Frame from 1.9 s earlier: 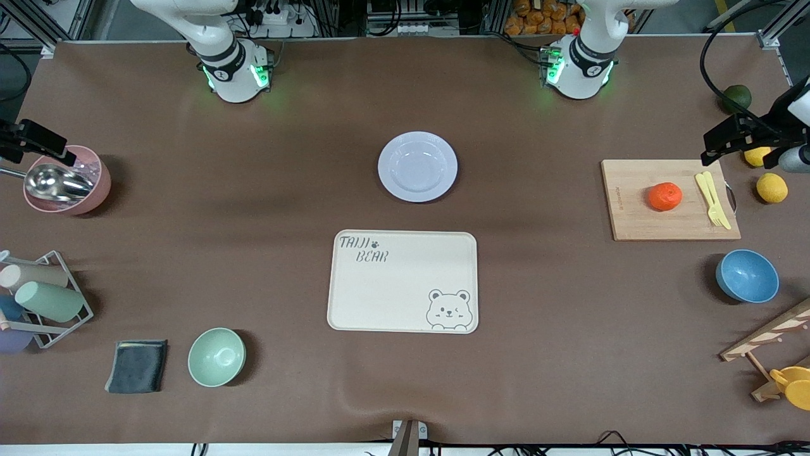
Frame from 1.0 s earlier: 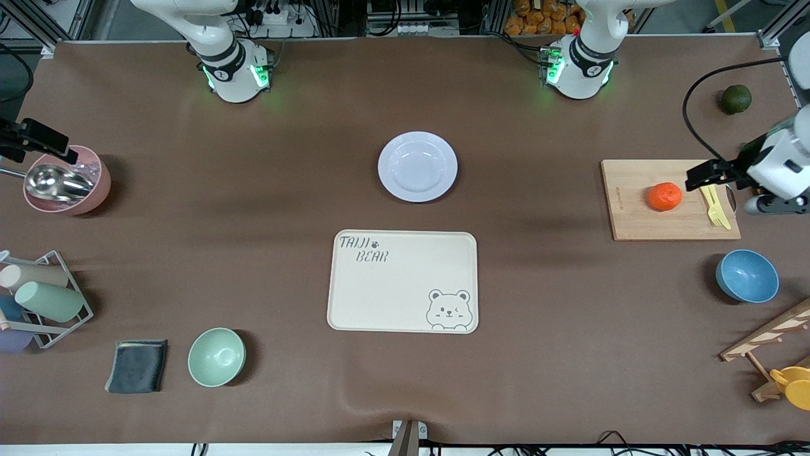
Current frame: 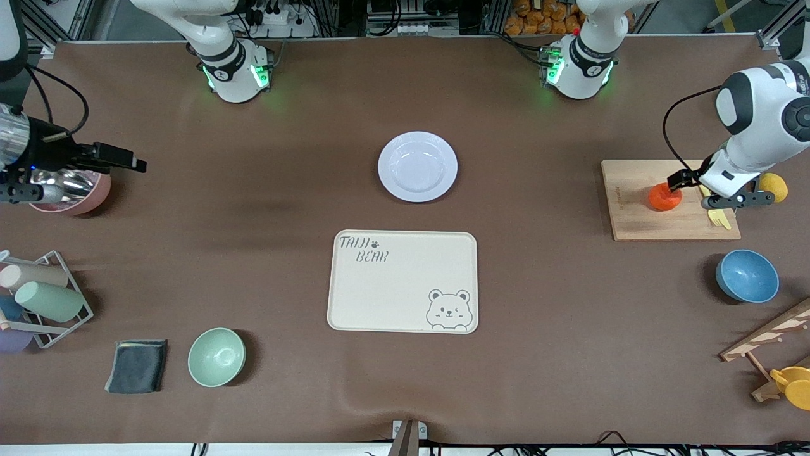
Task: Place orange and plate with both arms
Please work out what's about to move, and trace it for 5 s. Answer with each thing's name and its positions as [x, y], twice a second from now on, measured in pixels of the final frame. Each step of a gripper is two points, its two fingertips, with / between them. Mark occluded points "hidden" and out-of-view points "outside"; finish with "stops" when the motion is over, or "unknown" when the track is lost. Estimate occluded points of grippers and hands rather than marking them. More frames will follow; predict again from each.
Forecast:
orange: [664, 196] [664, 196] [664, 196] [664, 196] [663, 198] [660, 199] [650, 202] [586, 196] [506, 170] hidden [418, 157]
robot's left gripper: [675, 189]/[712, 186] [672, 192]/[708, 188] [658, 193]/[693, 191] [649, 196]/[682, 194] [649, 197]/[682, 195] [652, 200]/[677, 199] [643, 204]/[670, 204] [569, 197]/[599, 195] [494, 173]/[523, 170] [436, 160]/[461, 155] [407, 156]/[430, 150]
robot's right gripper: [113, 169]/[146, 168] [150, 173]/[173, 173] [164, 179]/[184, 181] [176, 177]/[195, 179] [199, 174]/[220, 173] [203, 171]/[224, 171] [210, 169]/[229, 169] [214, 169]/[232, 169] [221, 166]/[238, 165] [220, 166]/[237, 165] [239, 165]/[256, 164]

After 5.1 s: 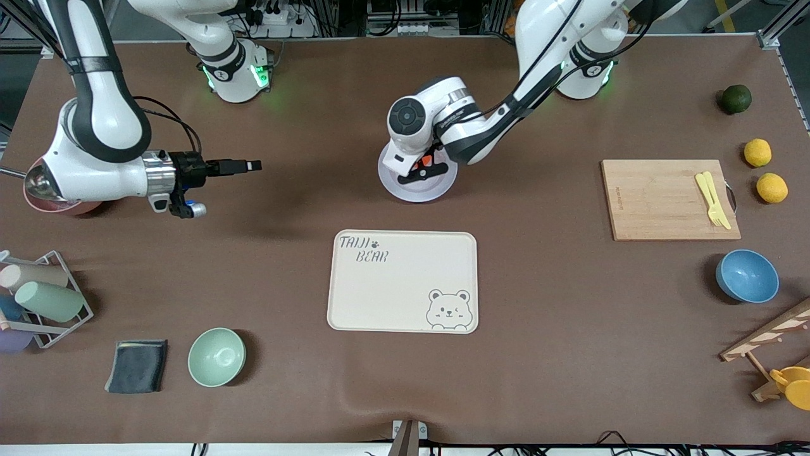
orange: [418, 157] [418, 157] [418, 157] [418, 157] [418, 157] [418, 157] [418, 157] [418, 157] [422, 159] [428, 161] [429, 178]
white plate: [418, 166] [418, 166] [418, 166] [418, 166] [418, 166] [418, 166] [418, 166] [418, 166] [422, 168] [428, 169] [428, 187]
robot's left gripper: [407, 157]/[429, 151] [408, 164]/[435, 156] [415, 176]/[447, 162] [534, 214]/[577, 197] [652, 224]/[702, 212] [710, 196]/[765, 186] [705, 176]/[760, 169] [702, 170]/[756, 163] [715, 166]/[769, 158] [708, 165]/[760, 157] [707, 165]/[759, 157]
robot's right gripper: [243, 166]/[261, 165] [252, 165]/[270, 164] [291, 170]/[311, 168] [330, 169]/[348, 166] [356, 163]/[374, 160] [368, 162]/[385, 159] [379, 159]/[395, 155] [392, 157]/[406, 155] [402, 157]/[405, 157] [405, 159]/[407, 159] [407, 172]/[409, 172]

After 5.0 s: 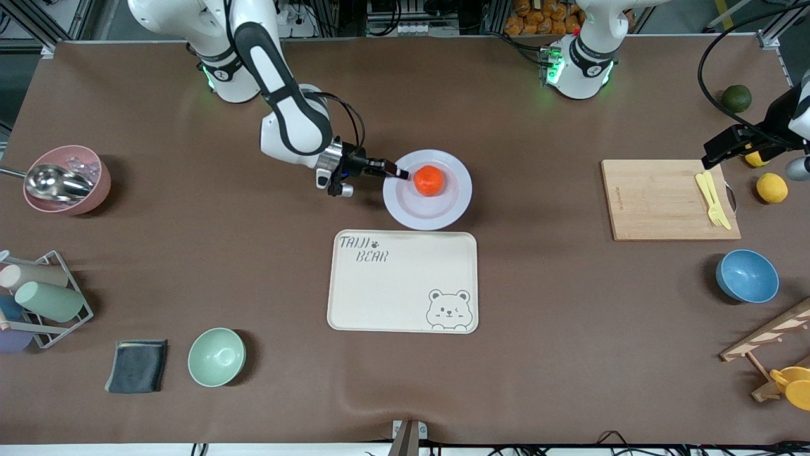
orange: [429, 180] [429, 218] [424, 245] [420, 265] [421, 271] [421, 275] stops
white plate: [428, 189] [427, 228] [421, 255] [418, 274] [418, 281] stops
robot's right gripper: [407, 175]/[409, 175] [408, 210]/[409, 210] [397, 249]/[398, 250] [399, 253]/[400, 254] [401, 262]/[403, 262] [400, 266]/[402, 267] [392, 264]/[403, 271] [377, 271]/[391, 278] [366, 275]/[380, 281] [316, 268]/[335, 271] [212, 242]/[239, 238]

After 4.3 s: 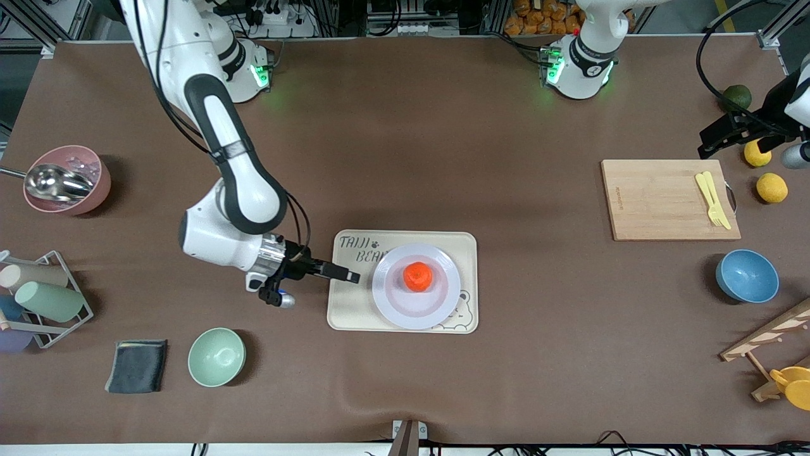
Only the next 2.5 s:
robot's left gripper: [703, 155]/[758, 148] [706, 153]/[761, 146] [707, 146]/[762, 139] [712, 144]/[767, 137] [715, 142]/[772, 137] [717, 142]/[774, 137]
robot's right gripper: [339, 275]/[358, 279] [247, 255]/[269, 255] [140, 223]/[178, 215] [55, 172]/[101, 172] [33, 145]/[83, 147] [29, 145]/[80, 148]

